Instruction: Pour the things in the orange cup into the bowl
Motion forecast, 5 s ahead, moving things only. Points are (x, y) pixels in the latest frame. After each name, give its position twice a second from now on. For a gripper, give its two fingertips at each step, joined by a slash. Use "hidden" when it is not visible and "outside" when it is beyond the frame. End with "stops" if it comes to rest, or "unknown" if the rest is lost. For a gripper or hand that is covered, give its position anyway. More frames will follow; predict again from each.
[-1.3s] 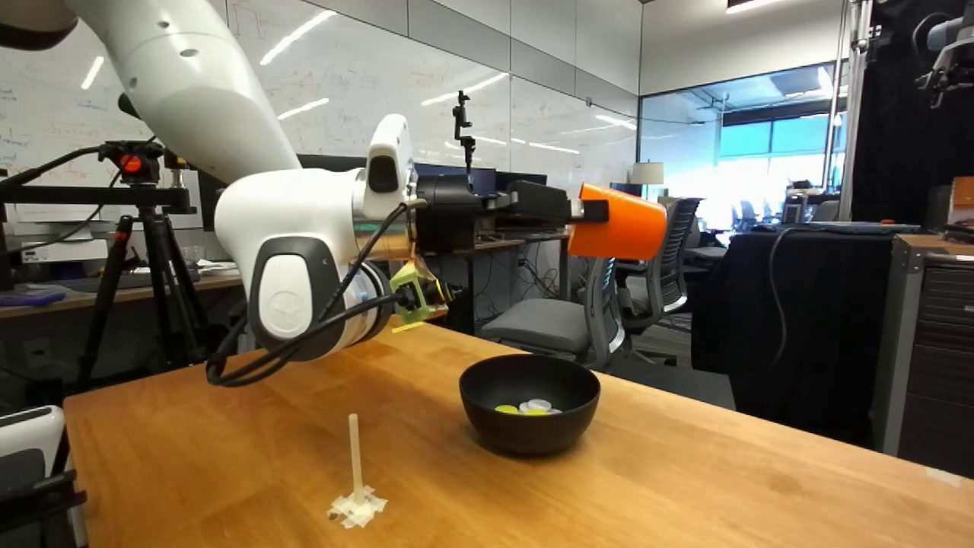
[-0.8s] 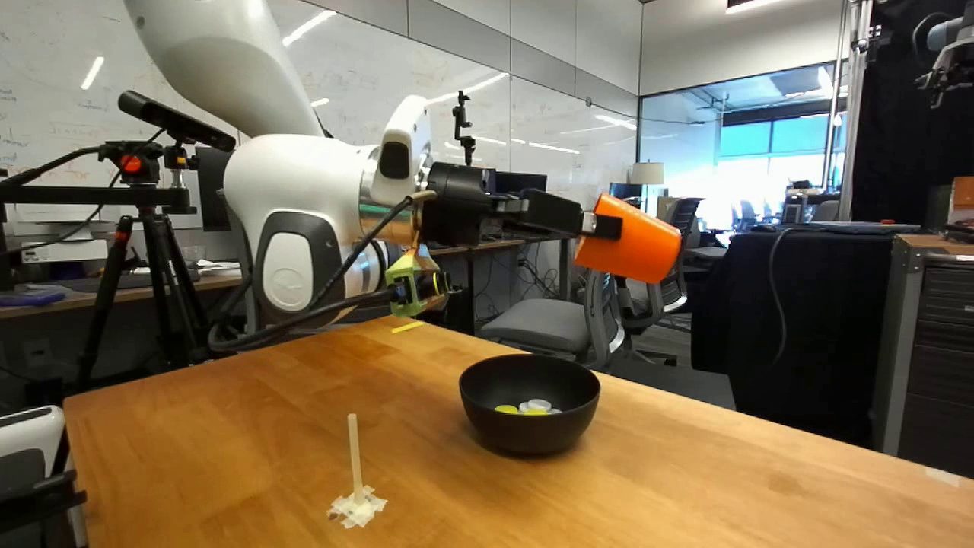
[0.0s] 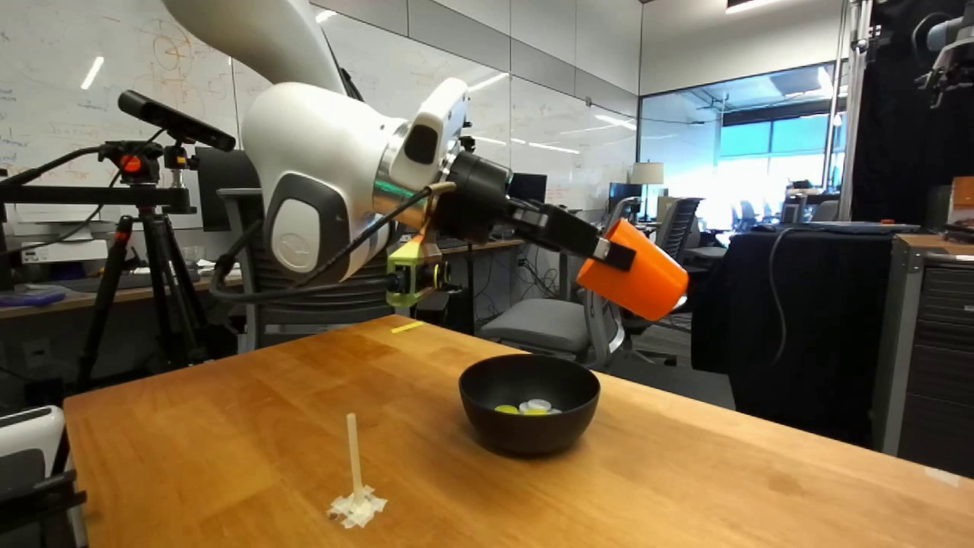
orange cup: (633, 271) (630, 284) (610, 305) (565, 361) (503, 443) (480, 467) (475, 465) (476, 485) (480, 515) stops
gripper: (629, 260)/(627, 260) (636, 268)/(635, 267) (615, 292)/(613, 291) (580, 347)/(579, 345) (513, 443)/(511, 440) (489, 484)/(487, 480) (495, 456)/(493, 452) (485, 416)/(480, 407) (485, 410)/(471, 385) (487, 404)/(457, 351) (431, 390)/(400, 338)

